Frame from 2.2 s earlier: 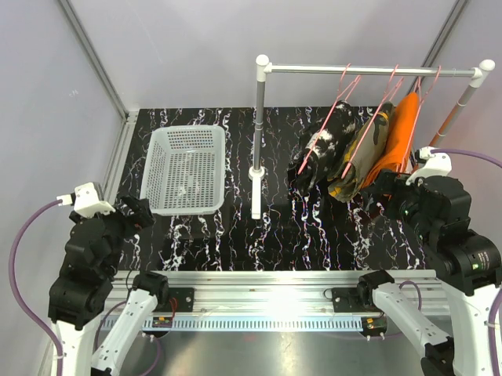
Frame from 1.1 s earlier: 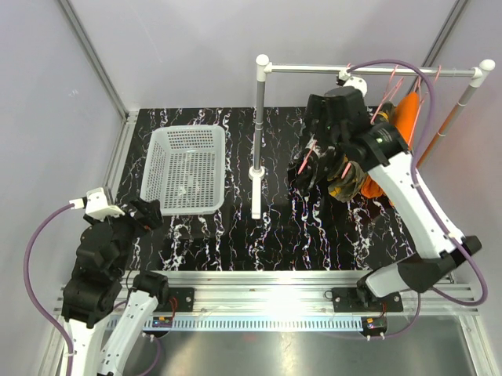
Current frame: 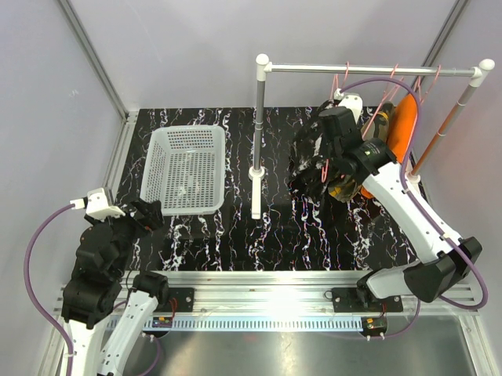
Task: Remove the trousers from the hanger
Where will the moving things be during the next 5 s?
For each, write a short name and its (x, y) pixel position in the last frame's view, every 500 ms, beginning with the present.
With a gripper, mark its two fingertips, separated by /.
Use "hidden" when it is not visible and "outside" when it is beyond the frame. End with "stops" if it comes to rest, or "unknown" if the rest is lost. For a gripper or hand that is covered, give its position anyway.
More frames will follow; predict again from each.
black and white patterned trousers: (317, 150) (315, 150) (317, 158) (323, 160) (325, 164) (326, 189) (330, 207) (333, 210) (331, 209) (317, 203) (269, 187)
pink wire hanger: (333, 119) (334, 120) (335, 117) (337, 108) (341, 111) (344, 134) (346, 153) (350, 158) (348, 160) (339, 163) (317, 164)
robot's left gripper: (129, 209)/(158, 201) (129, 209)/(159, 201) (130, 209)/(160, 201) (132, 208)/(162, 200) (174, 179)/(199, 181) (254, 185)/(281, 206) (325, 199)/(354, 230) (335, 195)/(365, 223) (347, 205)/(355, 212) (320, 199)/(320, 199) (251, 161)/(252, 161)
robot's right gripper: (330, 145)/(331, 145) (329, 147)/(331, 147) (332, 145)/(333, 146) (340, 128)/(341, 128) (341, 130)/(341, 130) (348, 160)/(348, 160) (351, 179)/(351, 179) (353, 185)/(354, 185) (353, 185)/(354, 185) (345, 188)/(345, 188) (321, 189)/(321, 189)

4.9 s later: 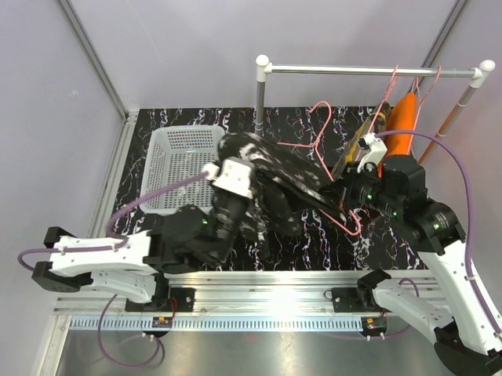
black and white patterned trousers: (271, 188) (269, 184) (281, 185) (286, 176) (298, 162) (299, 156) (298, 143) (243, 154) (224, 158) (214, 163) (153, 128)
pink wire hanger: (317, 166) (315, 153) (314, 141) (319, 131) (332, 129) (338, 135) (349, 145) (327, 154) (306, 162) (317, 154) (336, 150)
robot's left gripper: (257, 164)/(258, 164) (277, 181)/(278, 181) (280, 196)/(280, 196) (280, 184)/(288, 189) (294, 181)/(324, 202) (300, 167)/(321, 176) (291, 149)/(292, 149) (217, 123)/(218, 123) (197, 123)/(199, 123) (177, 112)/(178, 112) (82, 53)/(84, 52)
robot's right gripper: (322, 190)/(322, 190) (317, 174)/(317, 174) (318, 166)/(319, 166) (325, 158)/(326, 157) (331, 158)/(331, 158) (339, 170)/(339, 170) (349, 180)/(349, 180) (333, 177)/(333, 177) (309, 183)/(309, 183) (325, 177)/(325, 177) (340, 174)/(340, 174)

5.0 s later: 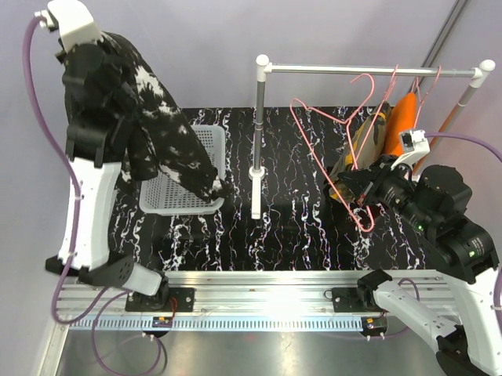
black and white patterned trousers: (149, 125) (149, 122) (146, 137) (174, 149) (184, 150) (190, 165) (188, 177) stops
pink wire hanger: (337, 150) (334, 152) (329, 158) (329, 163) (327, 169) (325, 172) (328, 167) (330, 159) (329, 158) (328, 154) (327, 148)
robot's left gripper: (82, 51)/(83, 50) (58, 54)/(59, 54) (90, 82)/(91, 82) (159, 98)/(160, 98) (185, 119)/(186, 118) (173, 164)/(173, 163) (169, 196)/(173, 190) (154, 196)/(173, 178) (147, 155)/(170, 143) (180, 210)/(200, 202) (174, 190)/(196, 180)
robot's right gripper: (340, 174)/(340, 174) (337, 175)/(338, 175) (334, 180)/(334, 180) (333, 186)/(333, 186) (333, 192)/(333, 191) (331, 195)/(331, 194) (332, 190)/(332, 190) (335, 181)/(335, 181) (333, 180)/(333, 180) (333, 179)/(334, 179) (331, 170)/(331, 170)

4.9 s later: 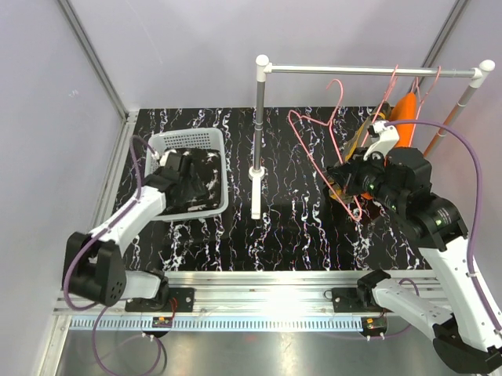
grey and yellow camouflage trousers: (361, 154) (361, 154) (361, 154) (361, 154) (361, 154) (361, 154) (361, 154) (360, 154) (354, 155) (348, 156) (345, 159)
pink wire hanger: (327, 150) (327, 144) (327, 132) (326, 111) (323, 125) (320, 114) (323, 113) (327, 115) (328, 117) (328, 119) (319, 121)
robot's left gripper: (178, 201)/(199, 192) (174, 187)/(195, 177) (174, 181)/(197, 171) (140, 157)/(171, 146) (130, 182)/(163, 174) (142, 194)/(172, 188) (148, 199)/(178, 194) (150, 200)/(180, 195) (152, 199)/(181, 194) (153, 198)/(182, 194) (175, 187)/(202, 186)
robot's right gripper: (331, 171)/(332, 171) (328, 166)/(328, 166) (331, 158)/(332, 158) (326, 131)/(327, 131) (316, 137)/(330, 139) (337, 140)/(369, 148) (350, 151)/(368, 157) (356, 152)/(358, 153) (356, 153)/(356, 153) (357, 152)/(357, 152) (362, 141)/(363, 141)

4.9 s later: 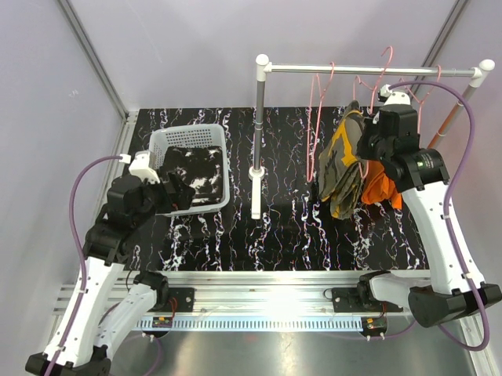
grey and yellow camouflage trousers: (344, 161) (350, 154) (354, 174) (356, 194) (357, 194) (350, 192) (333, 195) (322, 167) (260, 152) (179, 143) (114, 166)
pink wire hanger: (317, 121) (328, 123) (322, 121) (322, 117) (321, 116) (317, 121) (317, 120) (321, 116) (326, 119) stops
pink wire hanger: (369, 112) (374, 104) (385, 124) (394, 153) (391, 155) (385, 158) (367, 166) (367, 165) (368, 167) (377, 168) (402, 157)
robot's left gripper: (167, 192)/(194, 189) (227, 175)/(253, 186) (318, 178)/(345, 207) (357, 197)/(381, 230) (359, 193)/(381, 222) (368, 202)/(369, 203) (346, 188)/(347, 189) (323, 146)/(325, 146) (260, 104)/(262, 104) (140, 80)/(142, 80) (85, 122)/(86, 121)
robot's right gripper: (361, 144)/(361, 144) (367, 137)/(368, 137) (377, 160)/(377, 160) (386, 197)/(386, 197) (383, 200)/(383, 200) (377, 202)/(377, 202) (368, 204)/(368, 204) (367, 208)/(367, 208) (367, 208)/(368, 208) (371, 208)/(372, 208) (387, 204)/(388, 204)

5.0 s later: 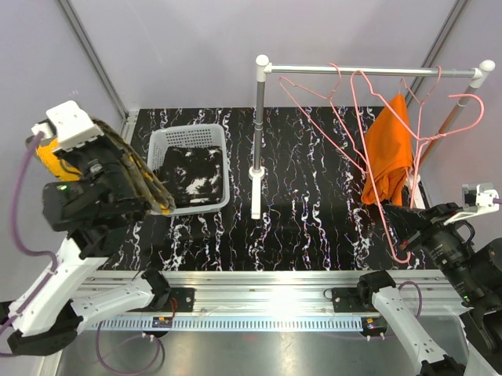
grey and yellow camouflage trousers: (110, 168) (163, 159) (170, 161) (153, 166) (170, 163) (180, 163) (183, 165) (185, 166) (184, 171) stops
pink wire hanger: (404, 157) (408, 161) (413, 159) (414, 159) (412, 160) (407, 161) (406, 161) (410, 157) (427, 152) (426, 153) (418, 156)
robot's left gripper: (86, 123)/(88, 122) (162, 133)/(162, 133) (173, 132)/(174, 132) (129, 132)/(131, 132) (156, 133)/(157, 133) (183, 130)/(184, 130) (177, 123)/(203, 128) (168, 125)/(196, 117) (185, 159)/(208, 152) (164, 172)/(189, 159) (175, 193)/(200, 185)
robot's right gripper: (387, 204)/(388, 204) (390, 209)/(390, 209) (394, 210)/(395, 210) (394, 210)/(395, 210) (394, 210)/(394, 210) (390, 210)/(390, 210) (389, 209)/(389, 209) (393, 205)/(393, 205) (409, 197)/(409, 198) (406, 198)/(407, 198) (401, 199)/(402, 199)

